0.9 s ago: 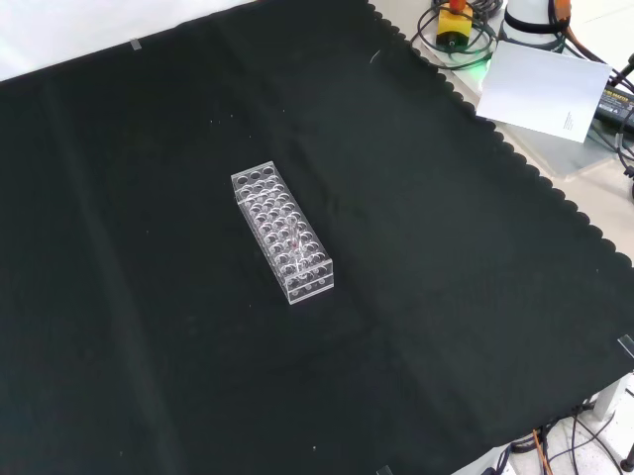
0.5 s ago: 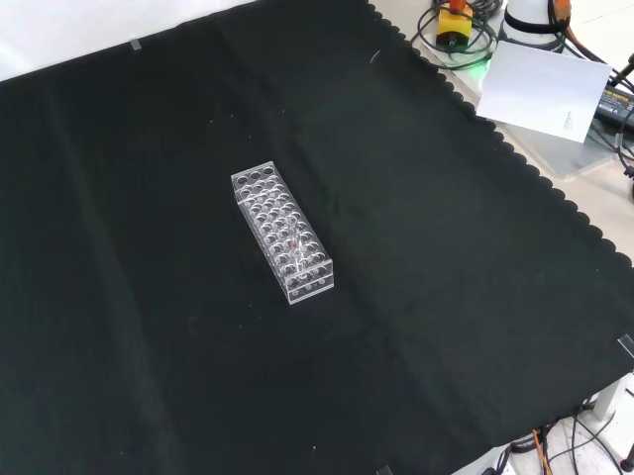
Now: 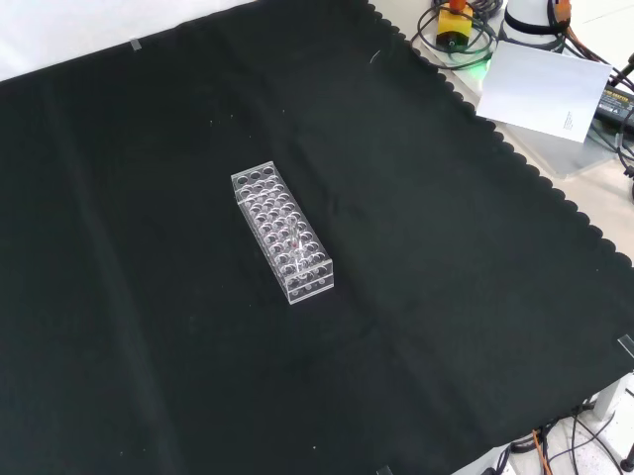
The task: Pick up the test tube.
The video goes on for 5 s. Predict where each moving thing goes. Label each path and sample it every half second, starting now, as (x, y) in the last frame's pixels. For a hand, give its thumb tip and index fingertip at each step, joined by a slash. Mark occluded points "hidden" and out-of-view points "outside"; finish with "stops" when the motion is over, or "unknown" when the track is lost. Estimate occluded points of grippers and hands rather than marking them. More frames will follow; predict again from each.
white five-fingered robot hand: outside outside (318, 37)/(236, 32) (304, 85)/(225, 93) (290, 134)/(215, 153) (298, 167)/(230, 194) (310, 188)/(246, 219) (320, 198)/(262, 231) (320, 206)/(269, 235) (318, 214)/(274, 239) (316, 222)/(278, 242)

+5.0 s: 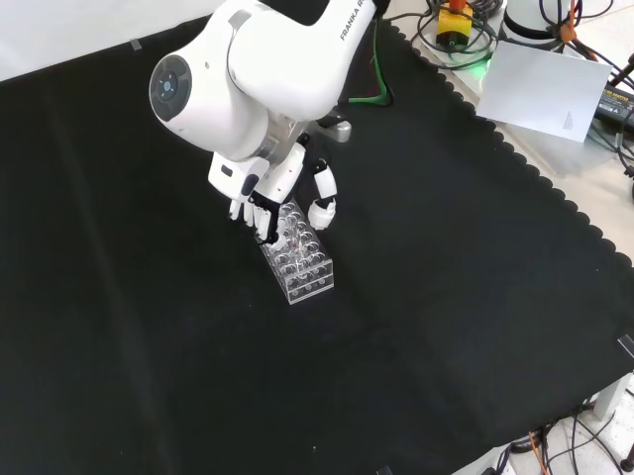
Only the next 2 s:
white five-fingered robot hand: (316, 222)/(278, 242) (310, 226)/(283, 241) (306, 231)/(289, 238) (299, 224)/(281, 234) (297, 222)/(280, 232)

